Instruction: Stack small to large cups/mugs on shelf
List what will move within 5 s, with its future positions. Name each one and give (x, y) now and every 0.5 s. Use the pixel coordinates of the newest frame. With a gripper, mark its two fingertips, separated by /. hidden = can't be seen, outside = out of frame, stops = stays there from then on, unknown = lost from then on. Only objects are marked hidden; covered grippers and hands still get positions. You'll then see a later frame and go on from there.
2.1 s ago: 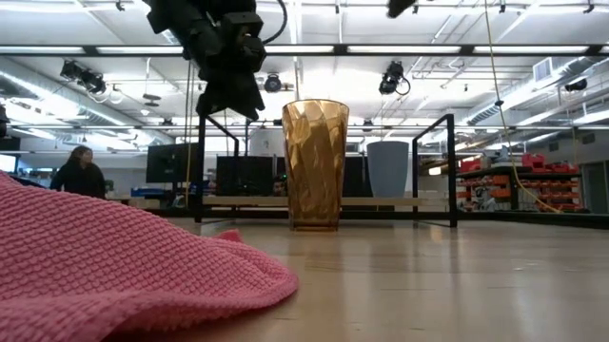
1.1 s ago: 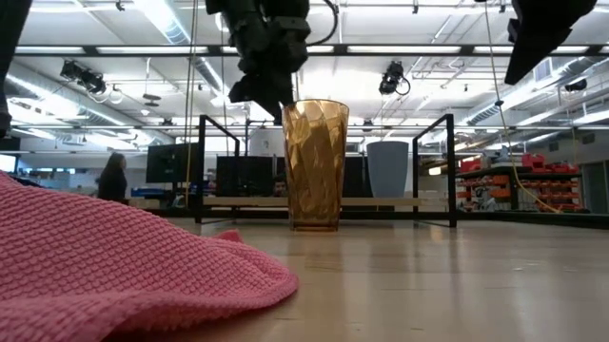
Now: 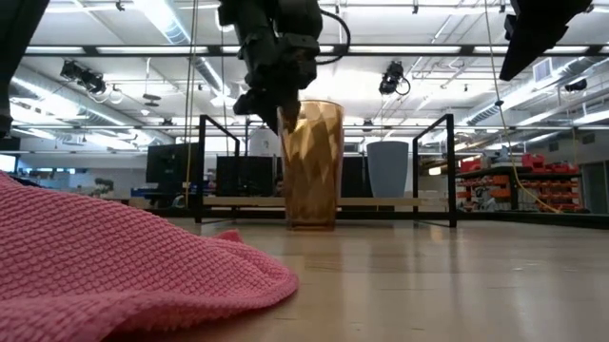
amber faceted tumbler: (311, 164) (306, 164) (293, 143) (272, 109) (255, 90) (254, 111) (259, 130) (263, 146) (264, 149) stops
robot's left gripper: (284, 137)/(294, 129) (285, 137)/(292, 131) (286, 121)/(287, 120) (272, 67)/(272, 66) (256, 68)/(256, 68) (258, 96)/(258, 96) (265, 106)/(265, 106) (268, 126)/(268, 126) (267, 130)/(267, 130) (268, 134)/(268, 134) (271, 136)/(271, 135)
robot's right gripper: (506, 77)/(505, 82) (506, 76)/(504, 82) (502, 77)/(500, 81) (500, 77)/(498, 81) (472, 74)/(471, 77) (435, 94)/(436, 95) (433, 125)/(434, 125) (426, 129)/(426, 129) stops

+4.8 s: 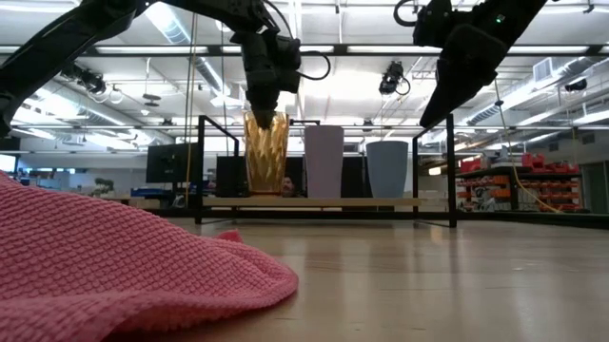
robot's left gripper: (271, 136)/(271, 135) (270, 136)/(270, 134) (264, 136)/(265, 133) (260, 136)/(261, 133) (268, 121)/(270, 117) (264, 102)/(266, 97) (258, 38)/(261, 29) outside outside outside outside
robot's right gripper: (423, 127)/(424, 128) (424, 127)/(424, 128) (424, 127)/(424, 128) (424, 127)/(424, 128) (423, 127)/(424, 128) (426, 128)/(426, 129) (419, 48)/(419, 53) outside outside outside outside

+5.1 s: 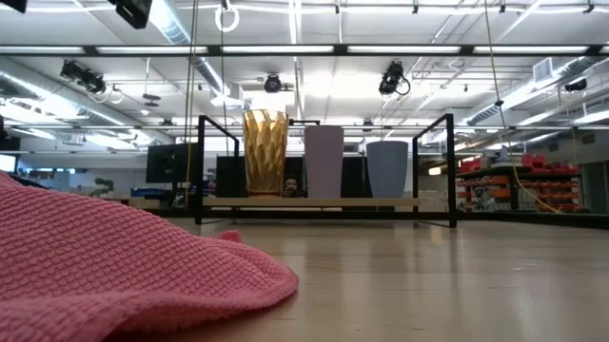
robot's left gripper: outside outside outside outside outside outside (123, 10)/outside (126, 30)/(101, 11) (146, 76)/(130, 66) stops
robot's right gripper: outside outside outside outside outside outside outside outside (487, 56)/(483, 60) (480, 74)/(477, 77) (480, 74)/(477, 77)

